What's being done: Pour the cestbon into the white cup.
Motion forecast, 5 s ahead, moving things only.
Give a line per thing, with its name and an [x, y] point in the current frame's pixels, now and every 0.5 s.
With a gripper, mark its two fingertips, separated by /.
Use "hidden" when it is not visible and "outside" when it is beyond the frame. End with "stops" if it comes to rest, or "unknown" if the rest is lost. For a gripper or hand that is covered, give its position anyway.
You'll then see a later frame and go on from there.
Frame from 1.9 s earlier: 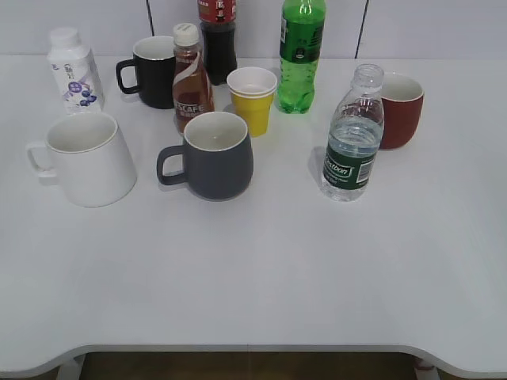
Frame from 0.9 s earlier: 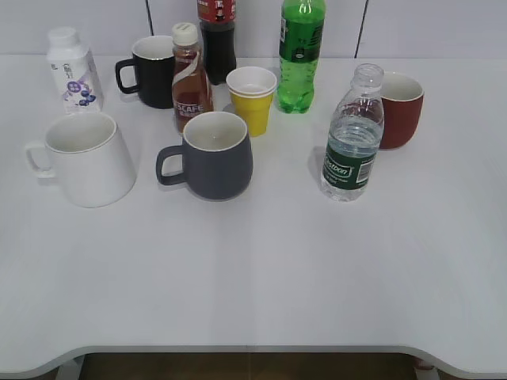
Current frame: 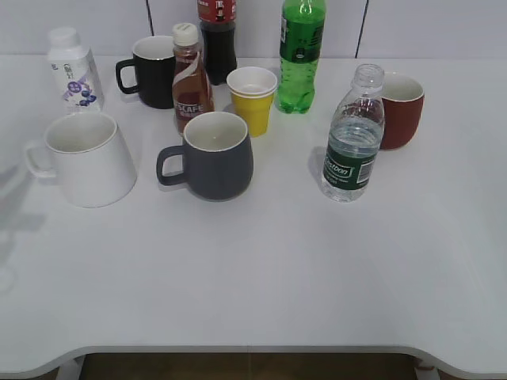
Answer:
white mug: [87, 159] [87, 159] [90, 159] [93, 159] [90, 141] [83, 113] [86, 111] [99, 126] [149, 130] [172, 117] [177, 119]
clear Cestbon water bottle: [353, 136] [353, 136] [353, 136] [353, 136] [353, 136] [353, 136] [353, 136] [350, 136] [300, 65] [269, 23] [268, 30]
robot's left gripper: outside outside/[5, 157] [9, 177]/[35, 179] [32, 147]/[51, 149] [46, 130]/[49, 130] [40, 83]/[43, 84] [38, 78]/[42, 80] [52, 89]/[55, 90] [112, 101]/[115, 103] [128, 73]/[131, 75] [134, 81]/[137, 83]
robot's right gripper: outside outside outside outside outside outside [378, 158]/[420, 141] [325, 149]/[351, 136] [291, 76]/[317, 48] [263, 40]/outside [276, 35]/outside

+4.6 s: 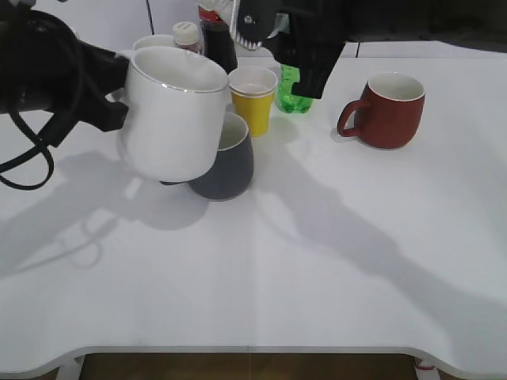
white mug: [171, 114] [178, 121] [179, 122] [178, 124] [178, 124] [167, 88] [145, 107] [123, 129] [115, 139] [112, 145] [110, 145]
clear Cestbon water bottle: [268, 24] [268, 31] [263, 21] [268, 13] [258, 23] [290, 33] [333, 61] [376, 90] [388, 98] stops
robot's left gripper: [126, 74]/[129, 76] [134, 81]/[137, 83] [134, 81]/[137, 83] [133, 83]/[136, 86] [133, 84]/[136, 86] [117, 51]/[121, 52] [50, 61]/[53, 61] [78, 112]/[81, 113] [67, 128]/[70, 129] [66, 128]/[71, 129] [64, 127]/[75, 129]
robot's right gripper: [270, 35]/outside [274, 34]/outside [273, 21]/outside [280, 12]/outside [266, 31]/outside [271, 41]/[302, 14] [362, 101]/[393, 95] [360, 111]/[390, 102] stops

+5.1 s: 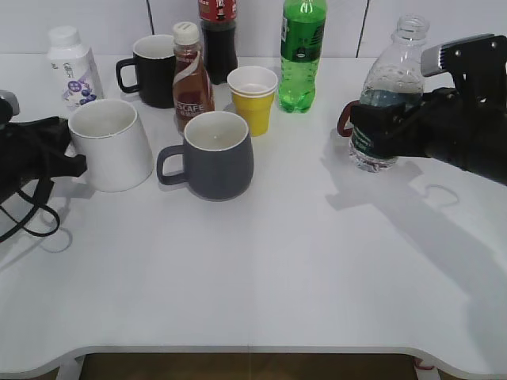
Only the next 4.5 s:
clear Cestbon water bottle: [388, 97] [388, 102] [376, 130] [371, 139] stops
robot's left gripper: [63, 127]/[75, 130] [53, 138]/[69, 141] [43, 143]/[61, 148] [30, 128]/[48, 134] outside outside outside stops
robot's right gripper: [359, 110]/[390, 101] [359, 110]/[390, 101] [351, 149]/[380, 139] [338, 148]/[373, 133] [394, 61]/[444, 42] outside outside stops

